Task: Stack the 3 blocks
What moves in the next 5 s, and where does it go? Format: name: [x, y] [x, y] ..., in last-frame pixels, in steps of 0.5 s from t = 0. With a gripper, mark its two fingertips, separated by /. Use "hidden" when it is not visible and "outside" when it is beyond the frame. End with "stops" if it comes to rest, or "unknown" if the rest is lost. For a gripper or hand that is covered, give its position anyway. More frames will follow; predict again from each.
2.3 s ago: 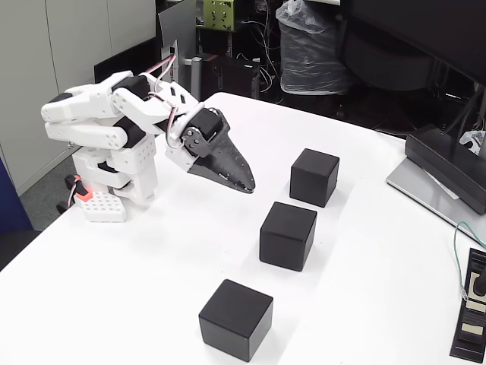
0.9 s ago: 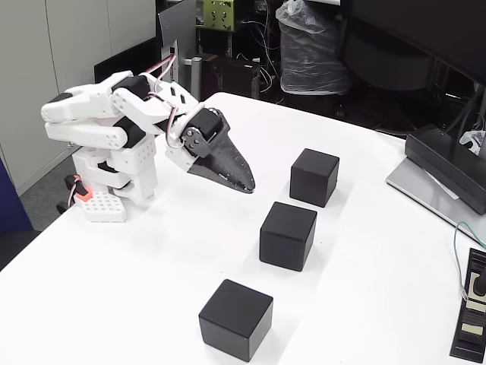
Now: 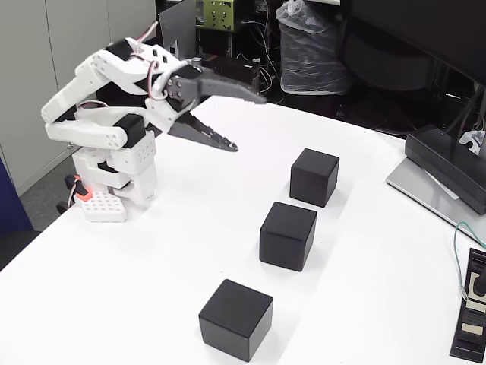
black cube: [288, 236] [288, 236] [288, 236] [286, 236] [287, 230] [296, 203] [306, 177] [311, 156] [312, 141] stops
gripper: [242, 154]/[264, 123] [259, 147]/[292, 122] [261, 194]/[300, 188] [274, 219]/[313, 219] [266, 234]/[304, 239] [270, 234]/[302, 238] [280, 210]/[314, 211] [299, 130]/[329, 121] [293, 130]/[322, 125] [293, 134]/[322, 130] [293, 134]/[323, 130]

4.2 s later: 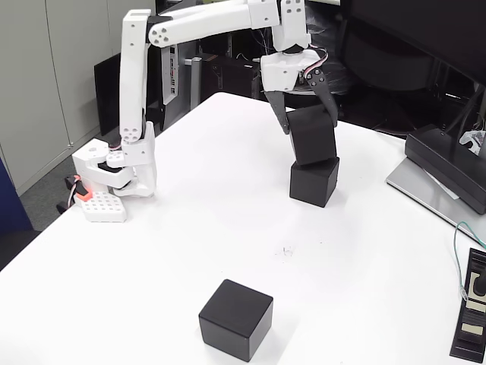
gripper: [293, 135]/[321, 131] [293, 134]/[322, 130] [293, 134]/[327, 129] [293, 134]/[329, 128] [298, 156]/[337, 153] [250, 232]/[300, 236] [185, 285]/[233, 299] [199, 314]/[249, 326] [206, 305]/[253, 315] [213, 304]/[252, 312] [214, 304]/[251, 311]

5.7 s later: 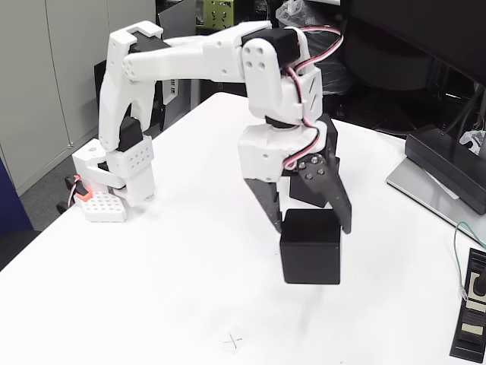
black cube: [311, 246] [357, 134] [341, 114] [324, 93] [312, 89] [309, 104] [310, 106] [308, 101] stops
gripper: [288, 235]/[327, 235] [331, 133]/[365, 118] [314, 100]/[341, 88] [300, 83]/[326, 70] [291, 85]/[318, 72] [290, 105]/[319, 95] [290, 106]/[319, 95] [289, 104]/[318, 93] [286, 98]/[314, 86] [286, 98]/[314, 86] [286, 97]/[319, 84]

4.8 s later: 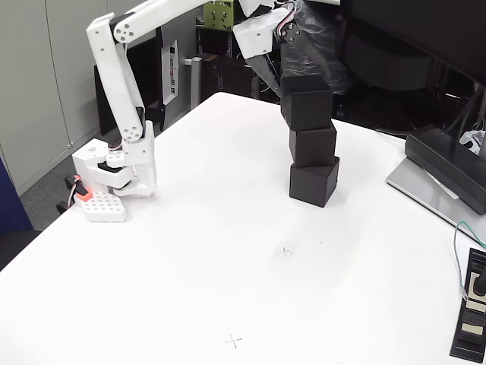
gripper: [286, 97]/[318, 84] [286, 97]/[319, 84] [287, 99]/[321, 86] [291, 128]/[332, 118] [272, 158]/[273, 158] [262, 190]/[262, 190] [273, 191]/[273, 191] [261, 192]/[261, 192] [264, 185]/[264, 185] stops

